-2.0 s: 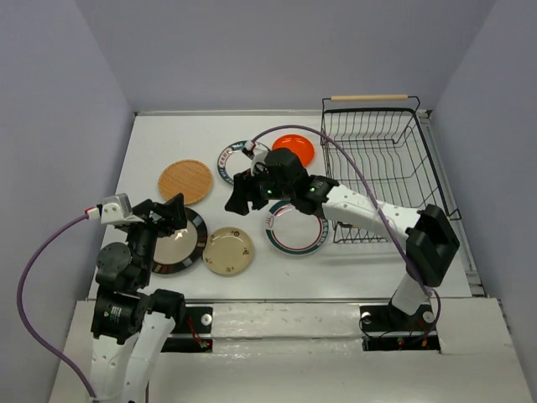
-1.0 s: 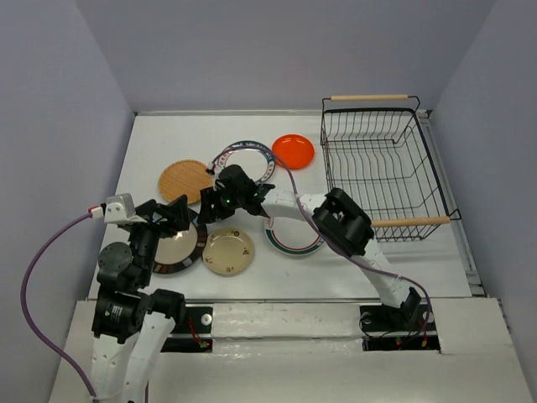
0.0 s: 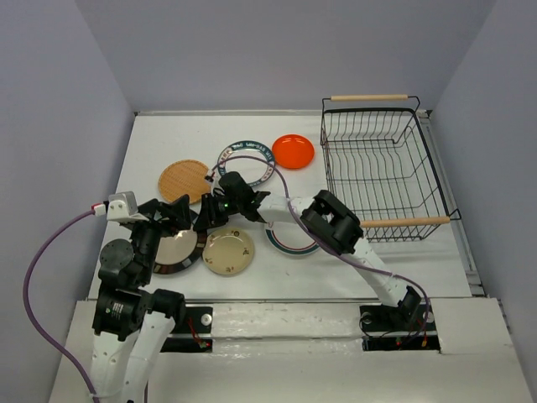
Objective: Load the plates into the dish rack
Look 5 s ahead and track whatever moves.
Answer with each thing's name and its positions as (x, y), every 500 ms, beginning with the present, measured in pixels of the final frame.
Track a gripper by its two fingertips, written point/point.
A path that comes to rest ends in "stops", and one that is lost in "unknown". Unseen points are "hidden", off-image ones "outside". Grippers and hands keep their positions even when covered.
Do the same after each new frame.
dark-rimmed plate: (174, 240) (172, 243) (177, 222) (233, 153) (324, 126) (403, 117) (404, 128) (401, 143) stops
robot's left gripper: (157, 198)/(186, 194) (157, 197)/(186, 193) (153, 197)/(183, 192) (149, 200)/(178, 194) (153, 201)/(182, 198) (158, 202)/(186, 201) (170, 202)/(199, 201) (172, 202)/(200, 201) (172, 203)/(201, 202) (175, 202)/(204, 201) (187, 199)/(215, 199)
robot's right gripper: (194, 231)/(198, 230) (194, 233)/(195, 233) (196, 214)/(197, 214) (249, 146)/(250, 146) (403, 97)/(405, 98) (424, 104)/(425, 104) (425, 109)/(426, 109) (417, 127)/(418, 127) (416, 128)/(417, 128) (410, 115)/(428, 112) (401, 101)/(424, 102)

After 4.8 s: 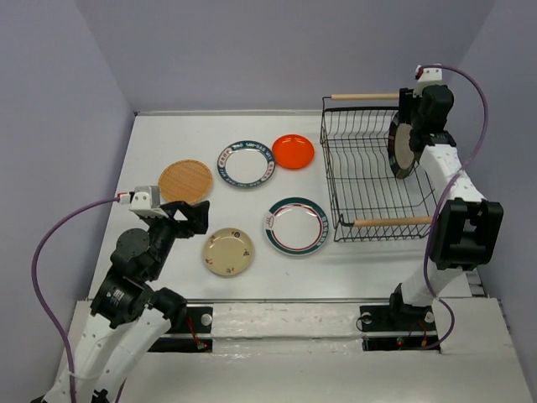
woven wicker plate: (185, 182) (185, 182) (185, 182) (185, 182) (183, 182) (193, 177) (225, 175) (248, 183) (258, 190) (294, 164) (357, 126)
robot's left gripper: (179, 201)/(208, 201) (202, 200)/(227, 195) (180, 214)/(190, 196) (171, 213)/(175, 197) (169, 194)/(169, 192) (164, 187)/(164, 187) (207, 181)/(207, 181) (224, 183)/(224, 183) (232, 187)/(232, 188) (229, 185)/(244, 194) (229, 197)/(251, 208)
robot's right gripper: (409, 106)/(433, 105) (345, 99)/(367, 96) (314, 156)/(330, 149) (302, 182)/(314, 172) (294, 185)/(305, 176) (255, 200)/(268, 191) (243, 184)/(258, 177) (263, 184)/(282, 175) (270, 192)/(285, 182) (291, 173)/(292, 172) (390, 117)/(392, 117)

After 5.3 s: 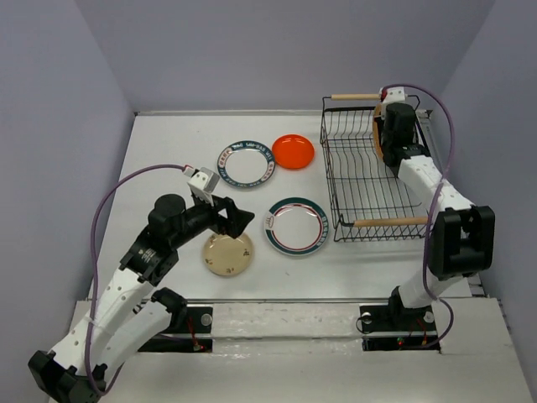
woven wicker plate: (380, 133) (389, 139) (390, 142) (391, 135) (387, 140) (384, 148) (387, 149) stops
robot's left gripper: (231, 201)/(253, 213) (231, 203)/(255, 214) (232, 204)/(255, 215) (231, 204)/(255, 214) (231, 204)/(255, 214) (231, 204)/(255, 214) (232, 205)/(255, 214) (221, 200)/(243, 201) (217, 205)/(231, 199) (201, 234)/(214, 227) (201, 247)/(215, 240)
robot's right gripper: (395, 131)/(397, 130) (401, 135)/(403, 135) (402, 139)/(404, 138) (405, 132)/(407, 132) (398, 140)/(400, 140) (392, 146)/(399, 146) (386, 138)/(407, 139) (377, 108)/(388, 110) (291, 178)/(292, 178) (270, 214)/(271, 213) (272, 215)/(274, 213)

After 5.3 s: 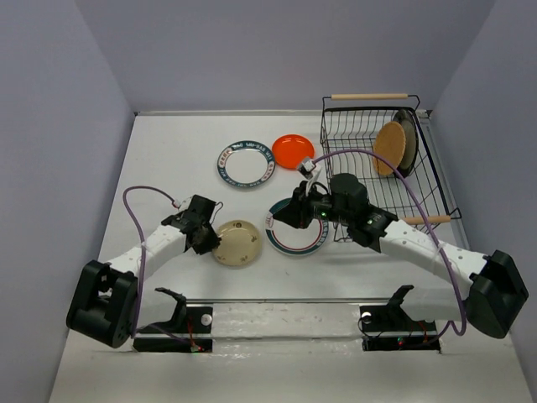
small beige plate: (236, 243) (228, 219) (230, 204) (257, 188) (329, 128) (385, 128) (376, 143) (377, 151) stops
white plate with green and red rings: (296, 226) (296, 226) (296, 226) (296, 226) (296, 226) (296, 226) (296, 226) (296, 226) (296, 226) (296, 226) (285, 222)
robot's left gripper: (212, 248)/(215, 246) (209, 235)/(209, 235) (205, 211)/(205, 211) (215, 208)/(217, 207) (214, 200)/(238, 203) (219, 201)/(242, 207) (220, 202)/(244, 208) (222, 204)/(246, 209) (232, 213)/(254, 214) (250, 232)/(269, 228) (277, 215)/(277, 215)
robot's right gripper: (272, 216)/(273, 214) (262, 222)/(272, 213) (248, 211)/(262, 200) (255, 203)/(255, 203) (344, 128)/(345, 128) (397, 135)/(398, 135) (390, 146)/(392, 146) (387, 153)/(390, 153) (379, 142)/(399, 145) (349, 137)/(374, 140) (334, 159)/(357, 160)

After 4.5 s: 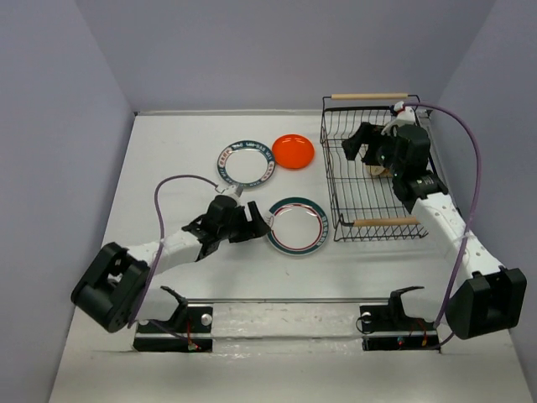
white plate with green and red rings: (296, 226) (285, 222) (277, 216) (278, 208) (307, 153) (354, 117) (374, 124) (371, 138) (371, 148) stops
robot's left gripper: (251, 232)/(270, 228) (277, 214)/(277, 214) (244, 204)/(244, 204) (246, 201)/(246, 201) (223, 185)/(248, 188) (207, 190)/(236, 192) (208, 191)/(236, 193) (208, 191)/(236, 193) (209, 191)/(237, 194) (214, 192)/(242, 194) (235, 195)/(255, 188)
robot's right gripper: (346, 140)/(371, 143) (334, 159)/(356, 160) (296, 181)/(313, 173) (288, 193)/(302, 183) (294, 183)/(294, 182) (387, 106)/(388, 106) (391, 125)/(392, 125) (386, 136)/(387, 136) (377, 141)/(395, 141) (380, 127)/(405, 130) (355, 146)/(371, 148)

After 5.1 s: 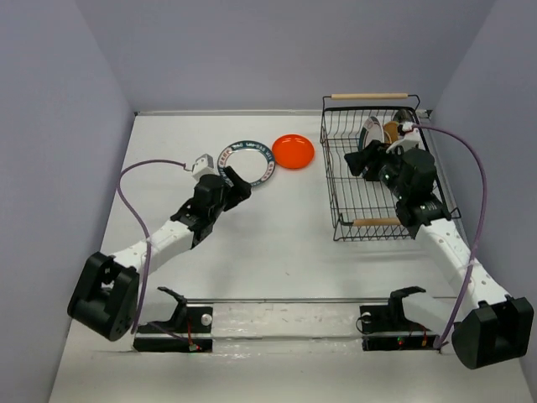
white plate with lettered teal rim: (246, 164) (246, 164) (242, 167) (232, 181) (255, 199) (285, 157) (368, 108) (364, 130) (361, 141) (362, 149) (363, 148)
robot's left gripper: (230, 194)/(249, 184) (216, 182)/(228, 169) (218, 175)/(218, 175) (203, 189)/(203, 189) (221, 199)/(221, 199) (199, 183)/(221, 184) (208, 201)/(230, 206) (212, 203)/(234, 211) (212, 203)/(235, 211) (212, 203)/(235, 210) (215, 206)/(238, 207)
robot's right gripper: (346, 154)/(361, 155) (325, 176)/(338, 174) (323, 179)/(335, 176) (278, 192)/(294, 185) (267, 197)/(279, 193) (303, 156)/(304, 156) (383, 112)/(384, 112) (380, 130)/(382, 130) (375, 141)/(376, 141) (373, 147)/(377, 147) (365, 133)/(386, 133)

